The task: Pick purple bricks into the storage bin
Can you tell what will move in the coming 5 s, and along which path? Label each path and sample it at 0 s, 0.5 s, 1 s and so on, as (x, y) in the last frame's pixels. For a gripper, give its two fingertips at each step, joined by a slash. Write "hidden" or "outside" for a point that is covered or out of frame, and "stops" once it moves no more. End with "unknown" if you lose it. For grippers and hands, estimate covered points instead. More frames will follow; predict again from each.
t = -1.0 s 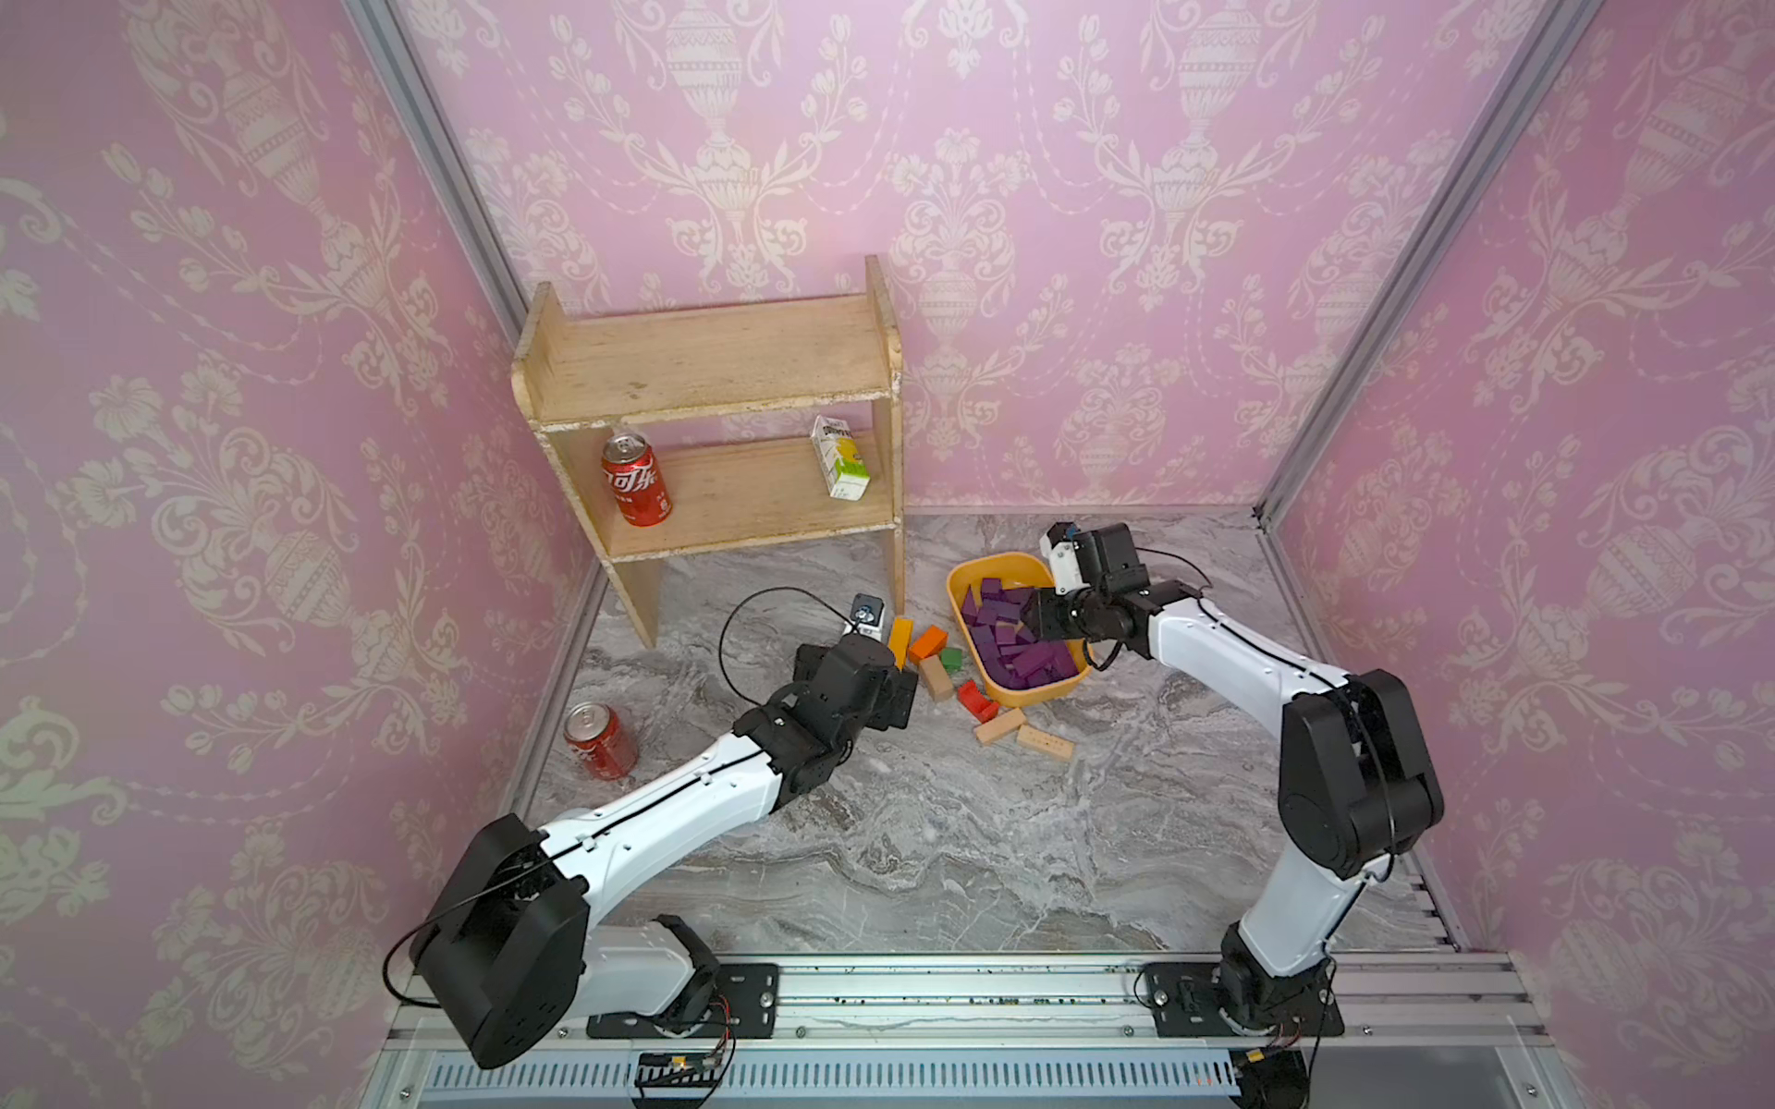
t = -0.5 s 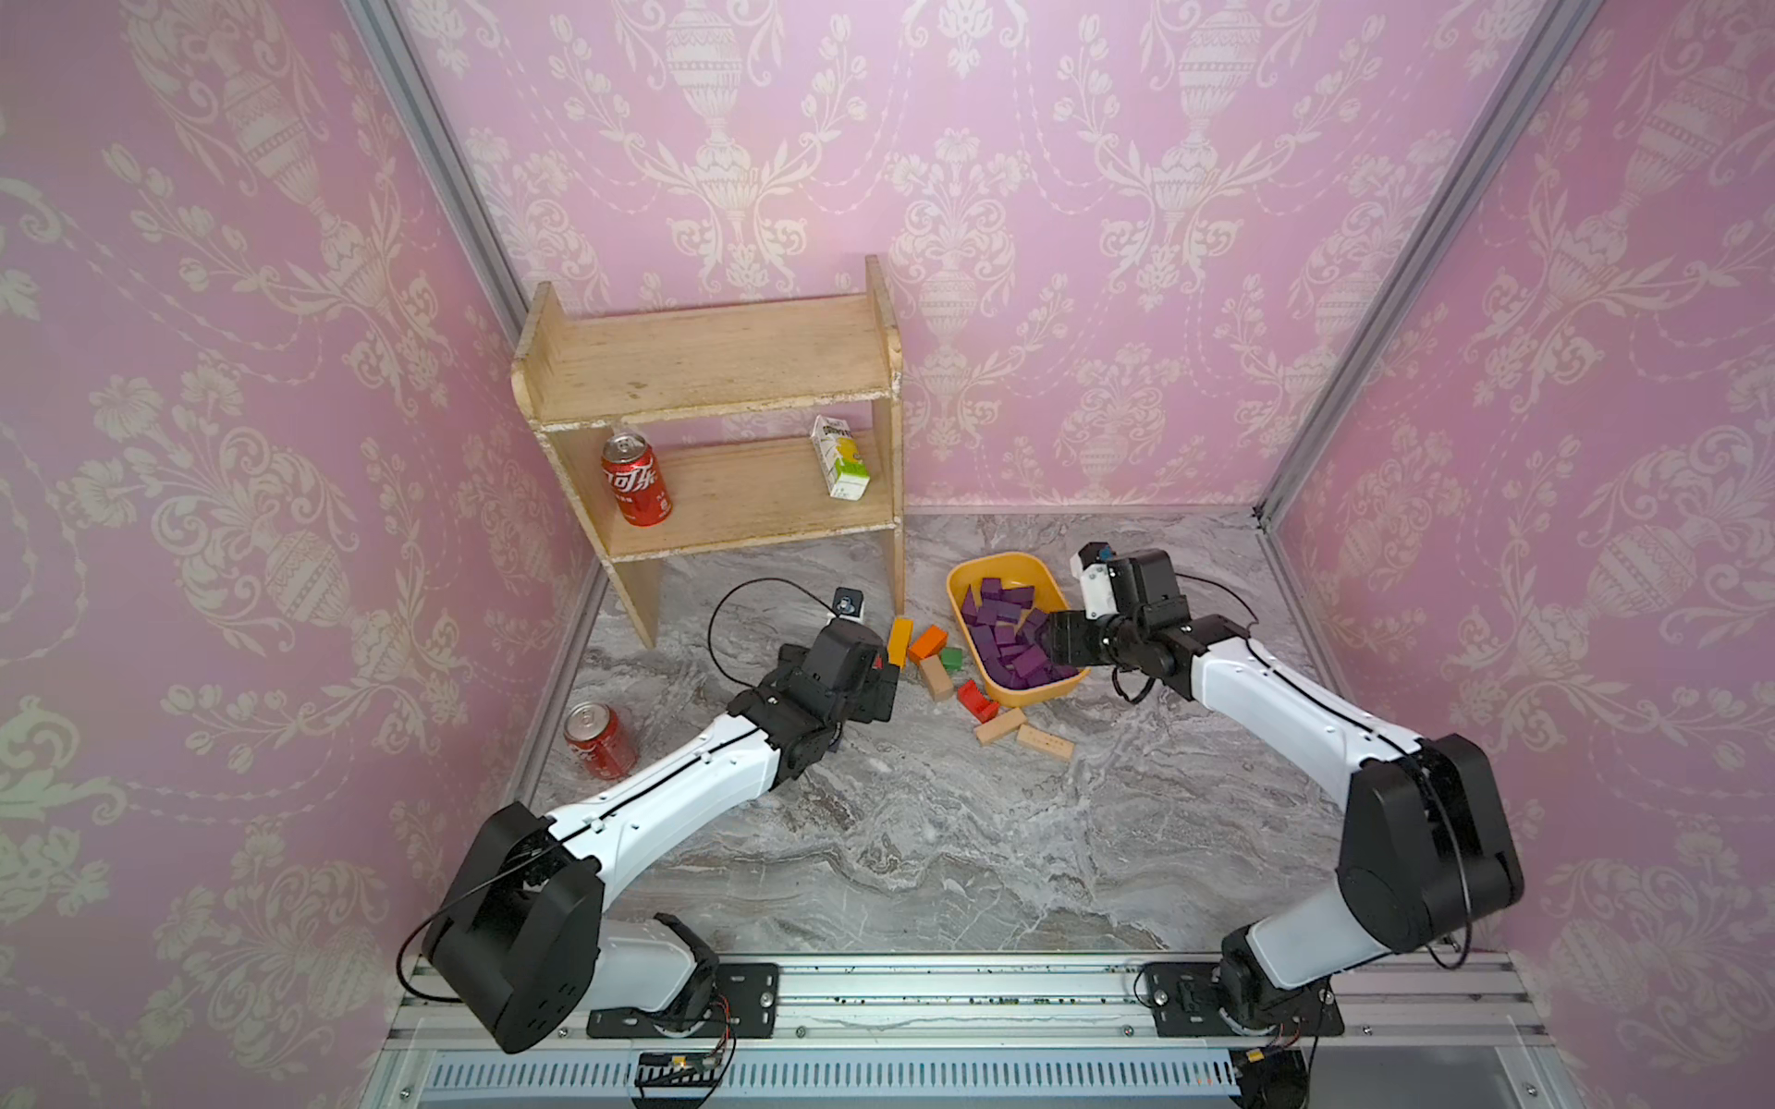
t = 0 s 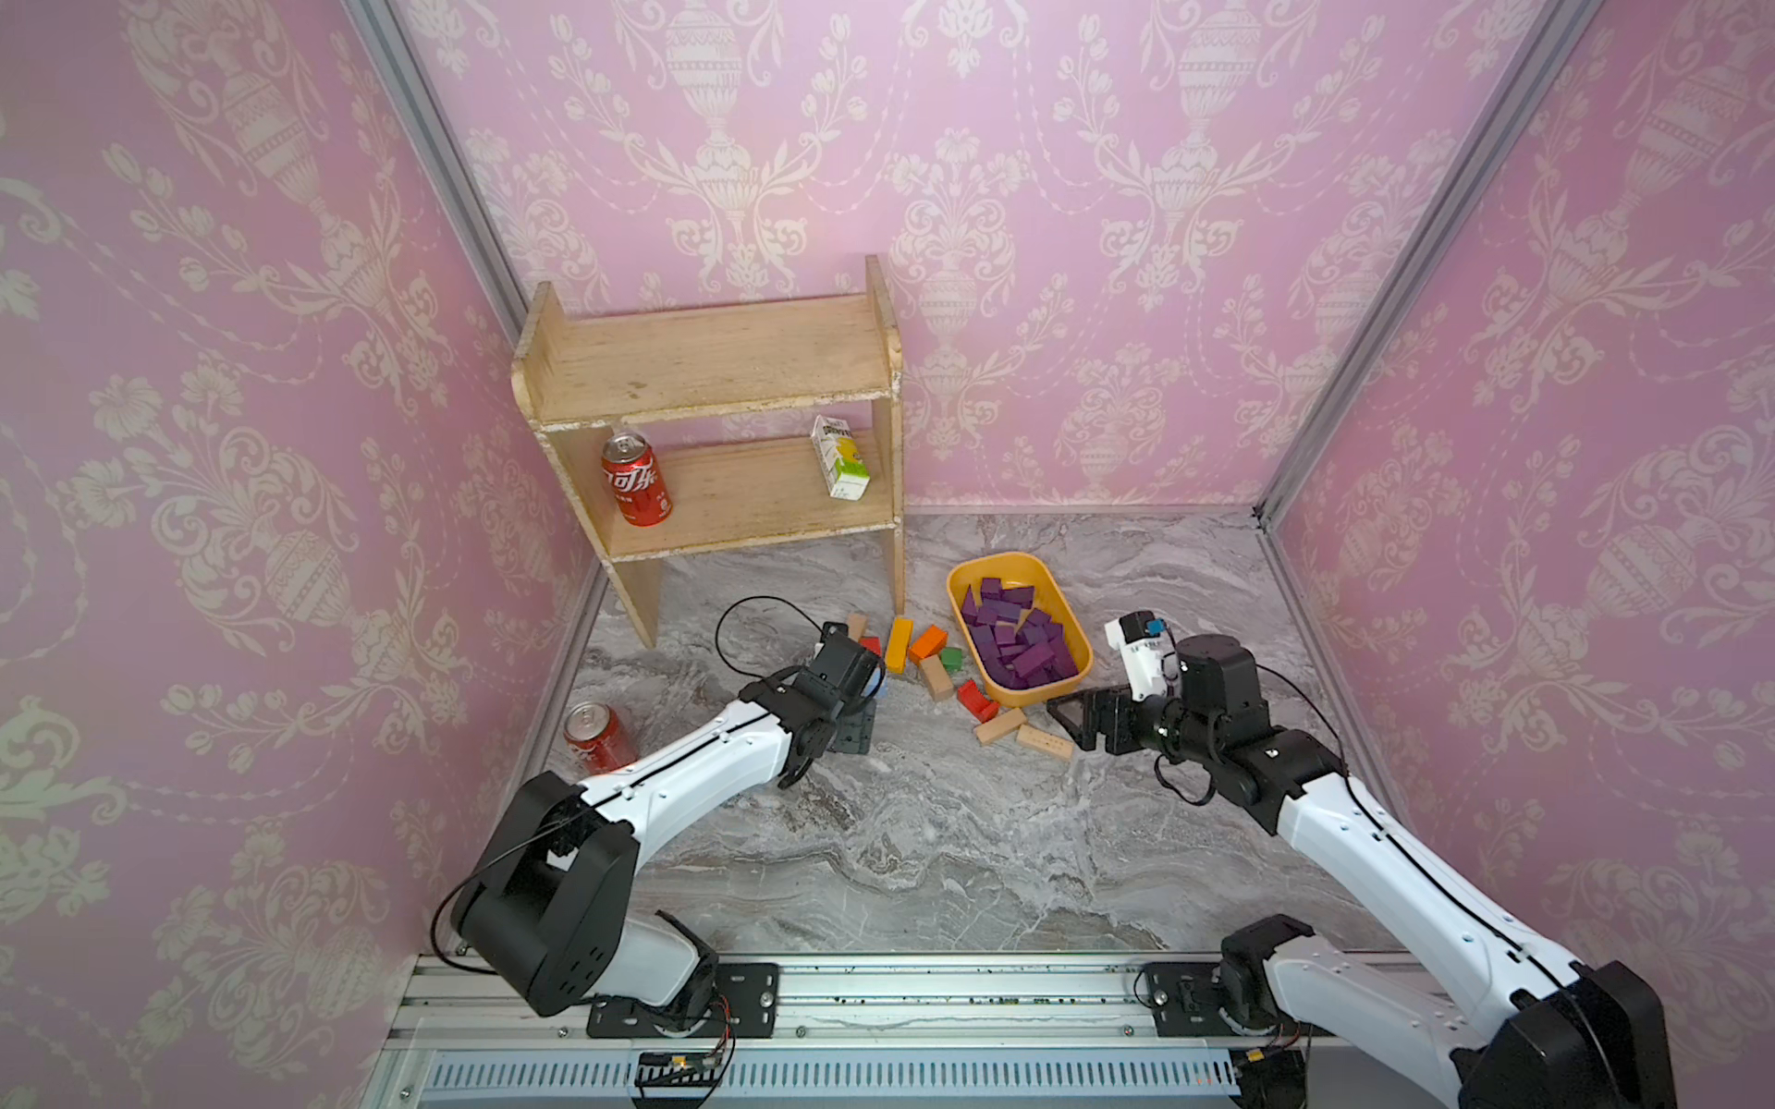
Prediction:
robot's left gripper: (799, 712)/(857, 721) (804, 744)/(842, 750) (831, 729)/(851, 733) (881, 675)/(902, 679) (943, 628)/(962, 633) (998, 602)/(1018, 606) (971, 587)/(1034, 605) (794, 590)/(871, 604) (725, 670)/(794, 683) (705, 659)/(773, 668) (678, 670)/(746, 668)
robot's right gripper: (1050, 704)/(1095, 696) (1052, 727)/(1093, 723) (1058, 729)/(1104, 726) (1065, 758)/(1124, 757) (1072, 773)/(1129, 768) (1077, 766)/(1135, 763) (1078, 766)/(1136, 763) (1097, 756)/(1161, 759) (1125, 712)/(1196, 721) (1162, 708)/(1239, 723) (1167, 711)/(1245, 726)

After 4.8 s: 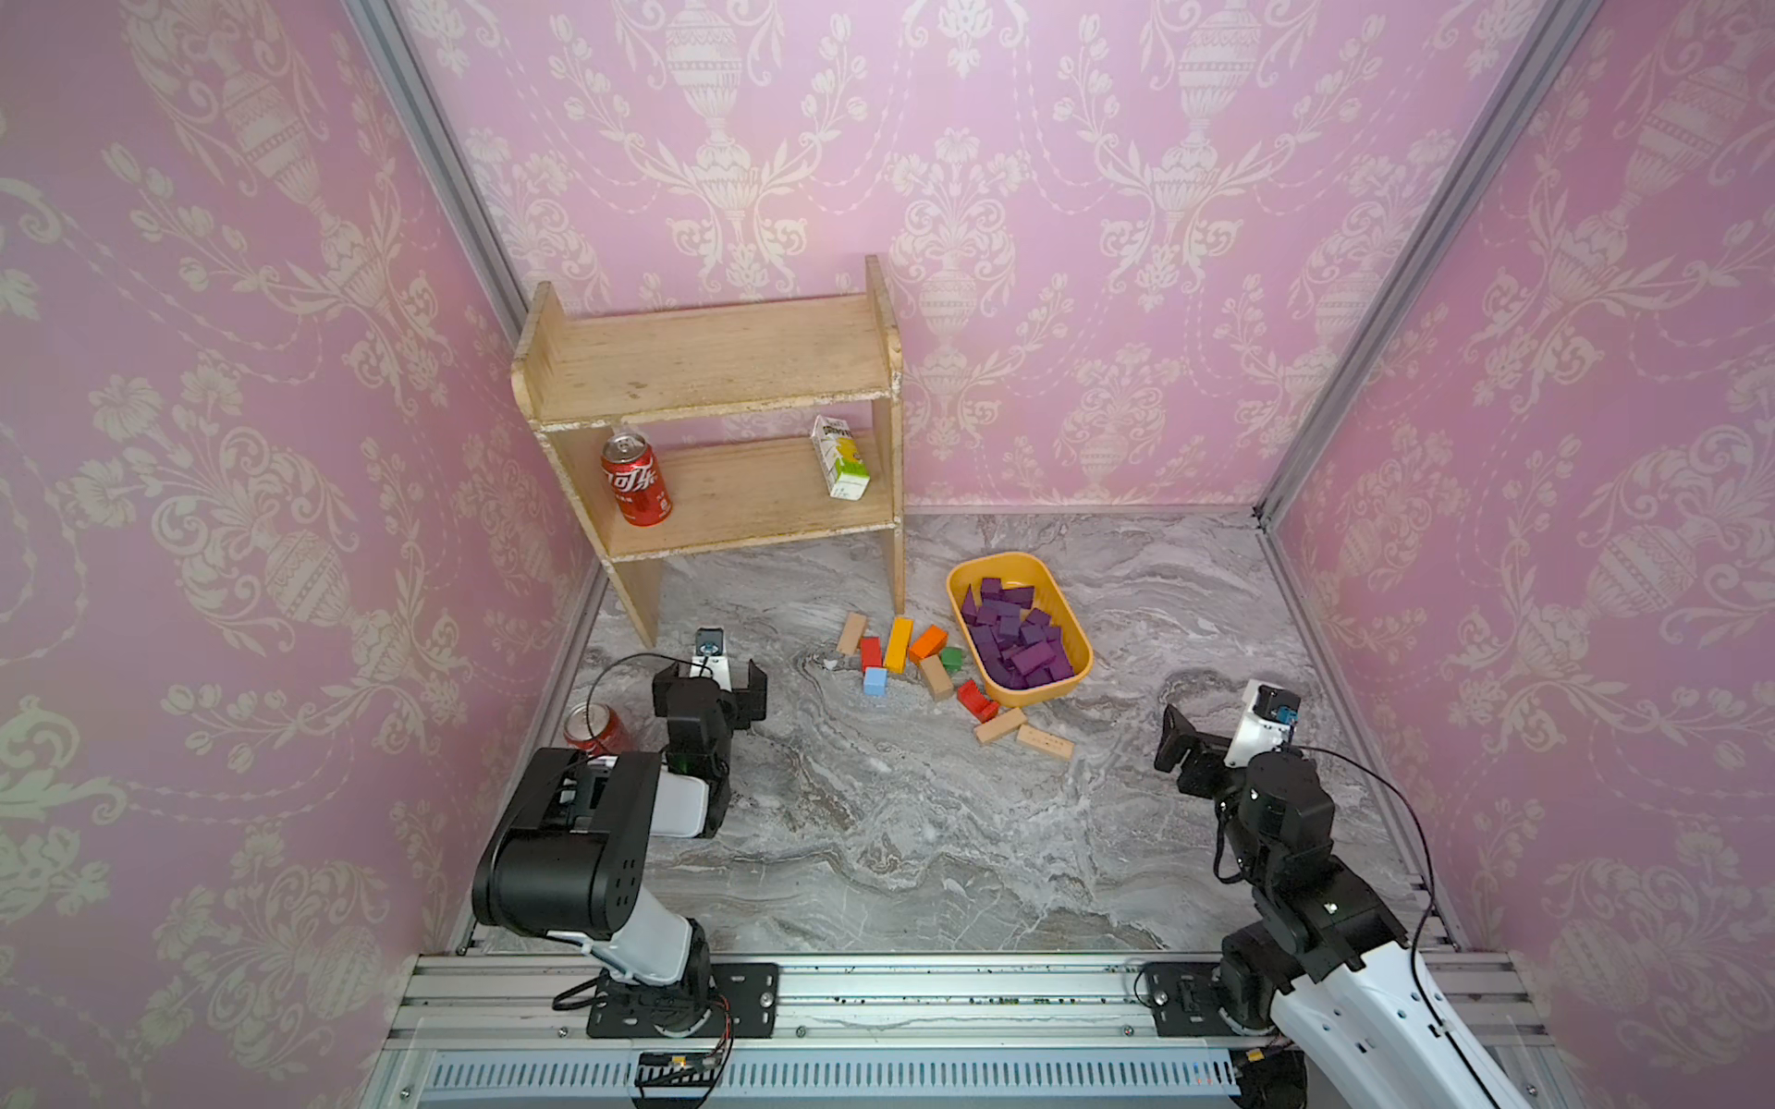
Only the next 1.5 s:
robot's right gripper: (1169, 709)/(1245, 725) (1172, 695)/(1251, 710) (1171, 659)/(1243, 677) (1144, 651)/(1215, 660)

